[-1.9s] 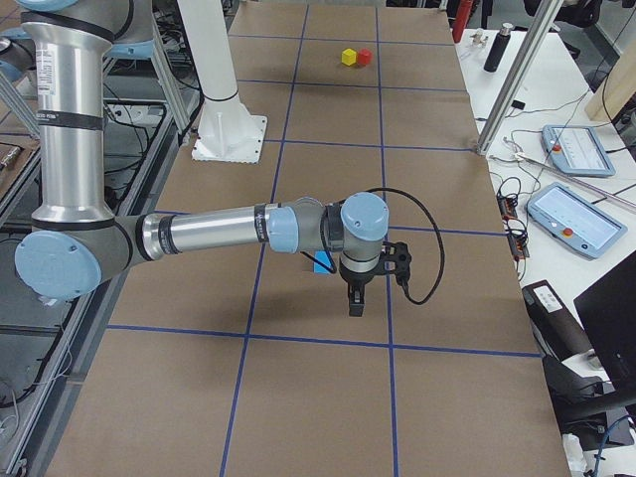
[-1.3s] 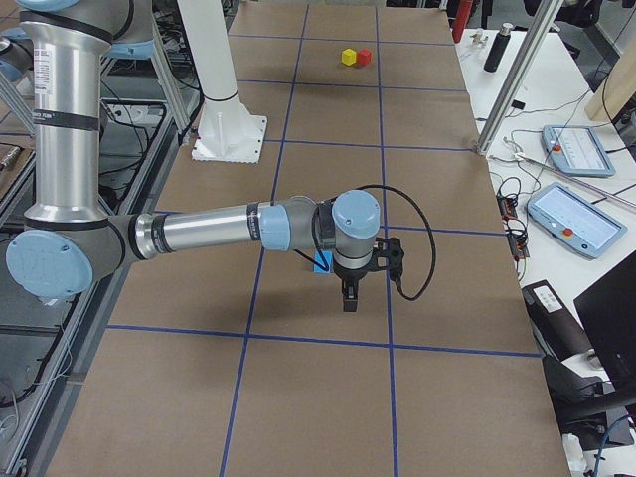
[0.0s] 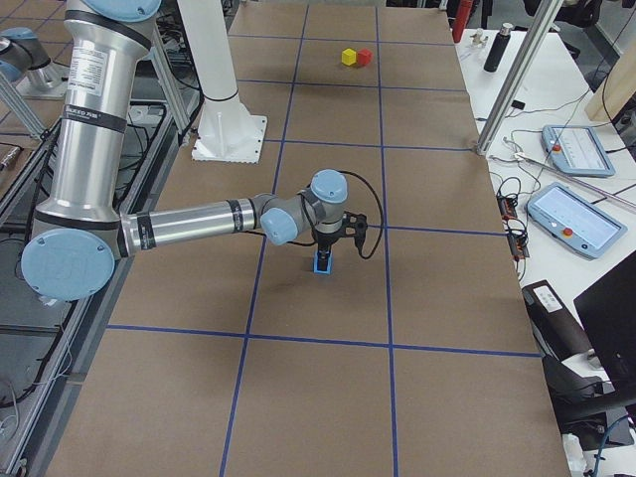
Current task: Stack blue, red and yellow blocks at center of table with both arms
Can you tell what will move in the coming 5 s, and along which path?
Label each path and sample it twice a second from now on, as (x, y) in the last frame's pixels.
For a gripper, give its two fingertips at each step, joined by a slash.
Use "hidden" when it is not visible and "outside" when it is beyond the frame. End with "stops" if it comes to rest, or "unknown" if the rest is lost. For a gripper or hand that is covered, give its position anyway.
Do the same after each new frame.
blue block: (322, 262) (322, 262) (322, 262) (322, 262) (322, 262) (329, 233) (341, 188) (354, 142) (356, 140) stops
robot's right gripper: (326, 242)/(323, 268) (323, 243)/(320, 268) (323, 245)/(321, 269) (324, 249)/(322, 271) (324, 253)/(322, 269) (334, 226)/(333, 240) (350, 171)/(348, 183) (355, 135)/(354, 145) (356, 129)/(356, 138) stops

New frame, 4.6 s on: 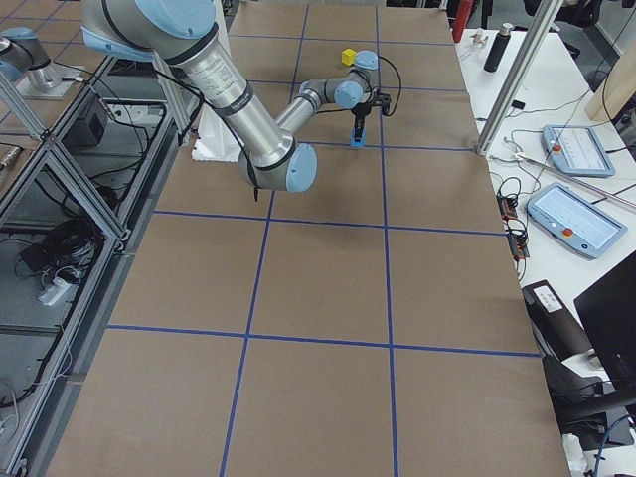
robot's left gripper: outside outside outside outside outside (359, 5)/(355, 14) (364, 27)/(358, 35) (365, 40)/(358, 47) (366, 46)/(360, 53) (366, 49)/(360, 57) (366, 54)/(359, 61)
robot's right gripper: (358, 132)/(357, 141) (358, 133)/(358, 142) (358, 134)/(357, 143) (358, 134)/(357, 144) (359, 127)/(358, 143) (361, 123)/(360, 140) (359, 130)/(357, 148) (358, 135)/(357, 152) stops

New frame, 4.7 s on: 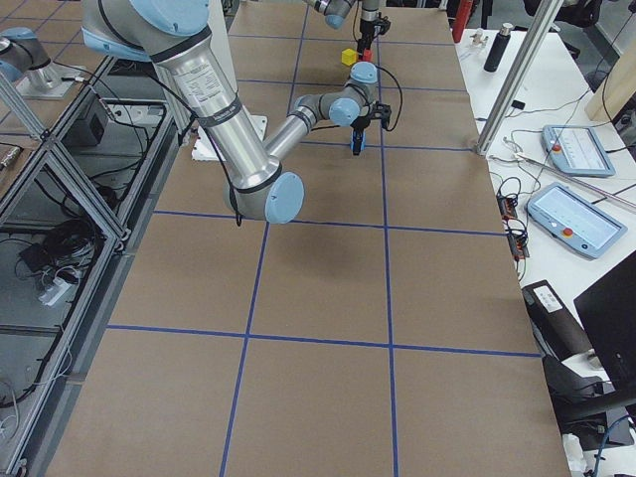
red block: (364, 57) (364, 57) (366, 59) (370, 67) (364, 94) (358, 118) (358, 122) (359, 127) stops
robot's left gripper: (366, 51)/(359, 59) (364, 56)/(360, 61) (368, 58)/(365, 62) (370, 66)/(369, 72) (359, 98)/(359, 105) (358, 117)/(359, 125) (358, 122)/(359, 130) stops
robot's right gripper: (357, 136)/(356, 154) (357, 137)/(356, 155) (356, 139)/(355, 157) (361, 165)/(361, 185) (366, 211)/(369, 235) (367, 228)/(370, 254) stops

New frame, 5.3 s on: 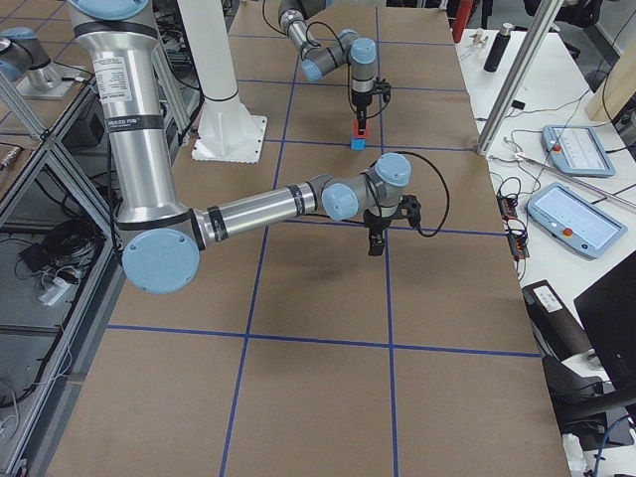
robot's left gripper: (360, 126)/(360, 134) (359, 126)/(360, 134) (359, 126)/(359, 134) (359, 126)/(360, 135) (359, 121)/(360, 135) (359, 97)/(358, 110) (352, 56)/(349, 67) (353, 42)/(344, 49) (353, 43)/(344, 49) (356, 46)/(346, 52) (358, 47)/(348, 53)

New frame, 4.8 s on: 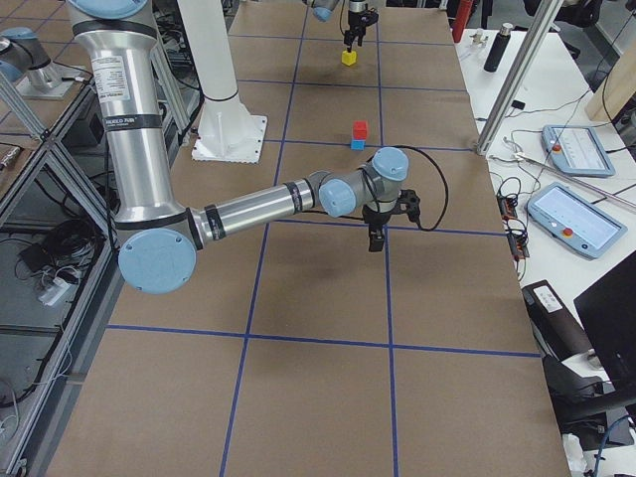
yellow block: (349, 57) (349, 57) (349, 57) (349, 56) (352, 55) (354, 66) (358, 93) (360, 108) (361, 113) (363, 117) (363, 118)
robot's left gripper: (358, 46)/(348, 52) (356, 48)/(346, 54) (354, 51)/(344, 57) (353, 53)/(343, 58) (351, 55)/(346, 59) (358, 60)/(354, 64) (357, 90)/(356, 96) (361, 109)/(362, 117) (364, 113)/(365, 121) stops

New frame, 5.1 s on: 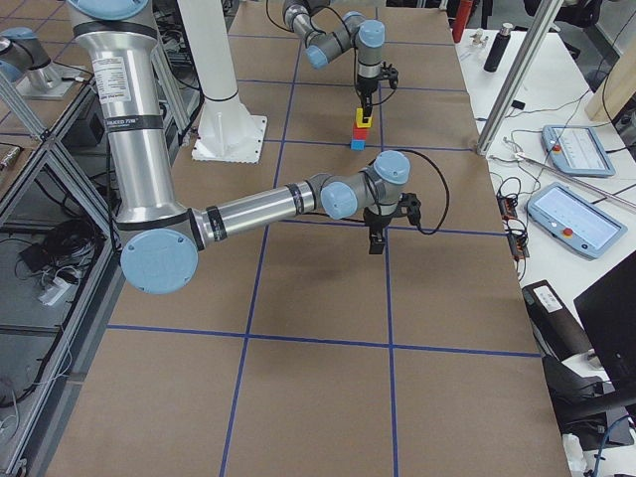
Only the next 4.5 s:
robot's left gripper: (363, 114)/(364, 122) (363, 114)/(364, 122) (363, 114)/(364, 122) (363, 114)/(364, 122) (363, 114)/(364, 122) (363, 113)/(364, 122) (362, 109)/(364, 123) (361, 103)/(363, 117) (352, 65)/(350, 77) (358, 25)/(352, 33)

